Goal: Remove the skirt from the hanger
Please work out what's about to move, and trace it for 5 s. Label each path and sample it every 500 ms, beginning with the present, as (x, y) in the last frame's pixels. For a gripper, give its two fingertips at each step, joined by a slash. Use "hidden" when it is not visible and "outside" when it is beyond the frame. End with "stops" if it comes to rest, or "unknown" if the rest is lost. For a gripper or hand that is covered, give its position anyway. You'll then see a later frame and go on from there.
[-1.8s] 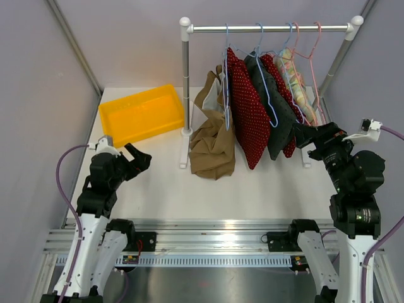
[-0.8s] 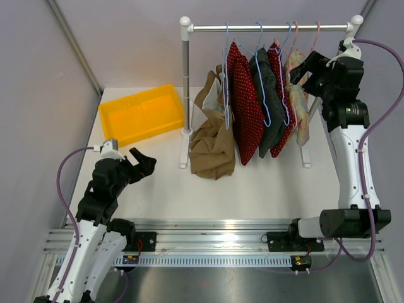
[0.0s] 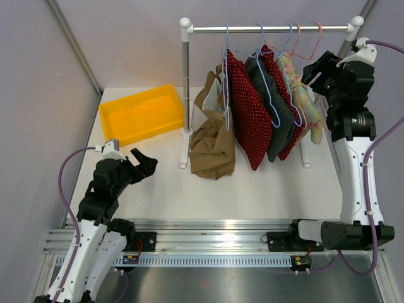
pastel floral skirt: (300, 97) (300, 99) (304, 97) (308, 108) (313, 123) (309, 129) (307, 132) (301, 135) (281, 180) (233, 204) (175, 170)
red polka-dot skirt: (249, 110) (245, 106) stops
pink wire hanger: (307, 77) (309, 77) (322, 73) (334, 87) (344, 105) (345, 116) (344, 120) (340, 123) (336, 91) (322, 72) (313, 70)
robot's left gripper: (139, 168)/(156, 160) (140, 168)/(158, 161) (139, 153)/(158, 147) (208, 104)/(231, 115) (275, 167)/(289, 195) (281, 165)/(300, 191) (288, 155)/(308, 180) (284, 164)/(284, 164) (216, 208)/(216, 208) (204, 205)/(204, 205) (157, 130)/(157, 130)
robot's right gripper: (306, 68)/(323, 76) (306, 73)/(314, 77) (311, 74)/(311, 74) (330, 77)/(330, 77) (329, 100)/(329, 100) (329, 109)/(329, 109) (330, 114)/(330, 114) (327, 114)/(327, 114) (329, 93)/(329, 93) (319, 71)/(319, 71) (304, 66)/(304, 66)

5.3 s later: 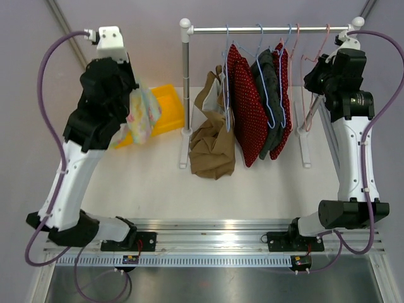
pastel floral skirt: (134, 116) (144, 107) (146, 112) stops
red polka-dot skirt: (280, 102) (281, 103) (279, 104) (279, 104) (282, 104) (289, 101) (292, 104) (291, 109) (291, 111) (286, 153) (261, 188)
pink wire hanger: (290, 77) (290, 77) (290, 77) (290, 76) (292, 77) (305, 73) (311, 78) (311, 85) (311, 89) (306, 90) (303, 71)
robot's left gripper: (123, 65)/(123, 65) (125, 88)/(147, 85) (107, 111)/(133, 104) (112, 156)/(137, 151) (114, 161)/(139, 156) (163, 108)/(188, 114) (260, 141)/(275, 163) (278, 151)/(294, 173) (282, 161)/(282, 161) (257, 234)/(257, 234) (238, 260)/(238, 260)
robot's right gripper: (306, 78)/(308, 79) (301, 82)/(326, 90) (303, 54)/(327, 60) (283, 71)/(297, 77) (285, 77)/(286, 77) (294, 71)/(294, 71) (303, 79)/(303, 79) (300, 88)/(300, 88) (301, 91)/(301, 91) (297, 94)/(297, 94) (299, 67)/(299, 67)

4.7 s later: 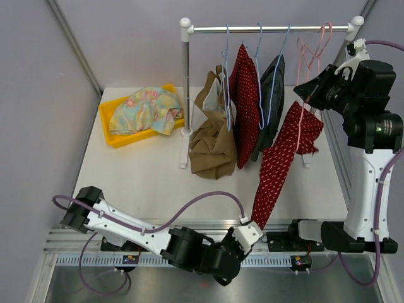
red polka-dot skirt: (284, 158) (245, 210) (221, 199) (139, 128) (128, 111) (135, 116) stops
dark grey dotted skirt: (268, 107) (269, 103) (269, 105) (268, 105) (269, 106) (268, 105) (268, 101) (271, 106) (278, 109) (283, 114) (285, 114)
pink wire hanger: (306, 86) (301, 60) (300, 73) (298, 76) (295, 75) (294, 74) (295, 74) (298, 77) (301, 75) (299, 73) (298, 72)
blue wire hanger: (278, 75) (278, 74) (280, 75) (280, 76) (280, 76) (280, 76) (279, 75) (284, 76) (297, 75) (306, 81) (308, 85)
robot's left gripper: (249, 251)/(249, 251) (224, 258)/(224, 258) (191, 185)/(191, 185) (115, 65)/(115, 65) (124, 91)/(128, 90) (113, 108)/(137, 101) (111, 133)/(135, 127) (132, 126)/(157, 126) (222, 124)/(242, 144) (268, 150)/(285, 172) (281, 152)/(290, 162)
robot's right gripper: (298, 89)/(298, 89) (295, 61)/(295, 61) (282, 77)/(299, 85) (277, 102)/(295, 111) (278, 101)/(297, 110) (280, 76)/(298, 83) (271, 71)/(278, 75) (274, 75)/(274, 75) (285, 74)/(285, 74) (294, 81)/(294, 81) (296, 84)/(296, 84)

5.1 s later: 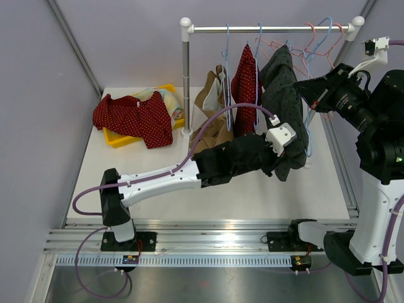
dark grey dotted skirt: (285, 114) (273, 144) (272, 156) (244, 197) (218, 210) (180, 191) (134, 145) (131, 115) (133, 124) (129, 123) (129, 123)
pink wire hanger: (319, 73) (318, 71) (319, 74) (323, 74) (322, 75) (317, 75) (316, 75) (320, 74) (321, 74) (321, 74) (330, 74)
blue wire hanger: (308, 85) (298, 96) (295, 94) (302, 73) (295, 68) (288, 71) (287, 76) (281, 75) (286, 75) (283, 73) (278, 69)
robot's left gripper: (285, 156)/(286, 156) (269, 190)/(269, 190) (260, 221)/(260, 221) (234, 254)/(234, 254) (202, 244)/(202, 244) (152, 150)/(152, 150) (110, 71)/(110, 71) (103, 77)/(109, 75) (105, 99)/(129, 92) (104, 129)/(129, 122) (106, 134)/(131, 127)
robot's right gripper: (296, 84)/(296, 84) (289, 94)/(289, 94) (285, 108)/(285, 108) (296, 67)/(296, 67) (288, 62)/(288, 62) (278, 70)/(278, 70) (279, 78)/(281, 79) (278, 86)/(286, 89) (273, 69)/(285, 68) (253, 66)/(263, 67) (248, 78)/(251, 78)

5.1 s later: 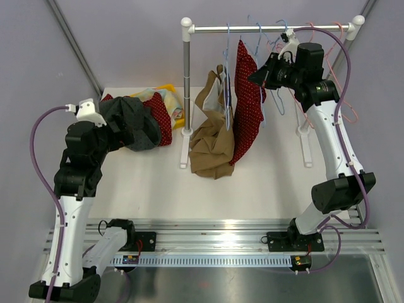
red polka-dot skirt: (248, 102) (251, 103) (258, 103) (266, 106) (257, 143) (229, 164) (184, 136) (139, 108) stops
pink wire hanger: (333, 74) (331, 73) (327, 74) (324, 74) (323, 74) (323, 73) (324, 74) (325, 74) (324, 75) stops
blue wire hanger: (276, 68) (278, 73) (279, 76) (282, 76) (282, 73) (279, 73) (275, 74) (271, 75) (273, 75) stops
blue wire hanger: (258, 72) (263, 69) (275, 67) (282, 77) (280, 73) (274, 70) (267, 73) (261, 76) (259, 76) (259, 76) (256, 75)
robot's left gripper: (107, 134)/(131, 127) (146, 119)/(171, 123) (243, 151)/(262, 173) (272, 159)/(275, 162) (250, 213)/(250, 213) (230, 233)/(230, 233) (185, 144)/(185, 144) (113, 44)/(113, 44) (124, 96)/(145, 92) (112, 105)/(138, 99) (118, 151)/(143, 147)
robot's right gripper: (249, 79)/(249, 79) (255, 66)/(255, 66) (265, 74)/(265, 74) (271, 82)/(271, 82) (270, 80)/(270, 80) (266, 71)/(266, 71) (255, 70)/(255, 70) (251, 79)/(251, 79) (249, 82)/(266, 85) (251, 64)/(267, 65) (219, 75)/(234, 76)

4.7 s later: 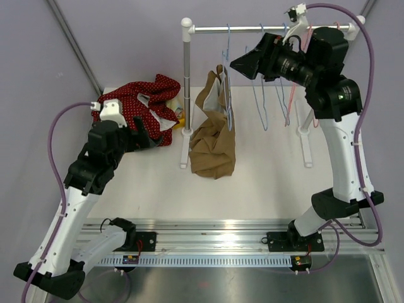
tan skirt with white lining: (213, 128) (213, 128) (212, 126) (213, 124) (215, 114) (232, 118) (238, 142) (236, 157) (259, 166) (267, 168) (263, 167)
pink wire hanger: (321, 76) (321, 76) (320, 75) (322, 75) (322, 75) (320, 74) (321, 74) (322, 74) (327, 75) (334, 77) (335, 76)
pink wire hanger: (297, 74) (299, 76) (297, 76) (296, 76) (293, 75) (294, 74) (297, 75) (300, 76) (319, 75) (329, 75) (330, 75)
blue wire hanger: (279, 74) (272, 75) (275, 75) (275, 75) (272, 74) (273, 74) (277, 74) (278, 74) (307, 71) (323, 69) (318, 69)
blue wire hanger: (259, 76) (253, 74) (252, 76) (250, 75) (250, 75) (253, 74) (257, 74) (257, 74) (297, 70) (318, 68) (314, 68)
blue wire hanger: (227, 77) (226, 77) (220, 78) (220, 76) (228, 65) (242, 67) (242, 74) (242, 81) (255, 87) (258, 80) (252, 82)
robot's left gripper: (121, 135)/(146, 131) (119, 157)/(143, 153) (128, 162)/(151, 160) (140, 157)/(163, 157) (201, 129)/(223, 139) (246, 136)/(250, 138) (255, 162)/(256, 162) (254, 184)/(254, 184) (265, 198)/(265, 198) (250, 226)/(250, 226) (241, 224)/(242, 224)
robot's right gripper: (232, 64)/(247, 63) (212, 84)/(228, 84) (209, 93)/(210, 93) (210, 93)/(210, 93) (217, 77)/(217, 77) (228, 81)/(228, 81) (232, 83)/(232, 83) (231, 94)/(231, 94) (234, 98)/(234, 98) (235, 79)/(235, 79) (228, 84)/(228, 84)

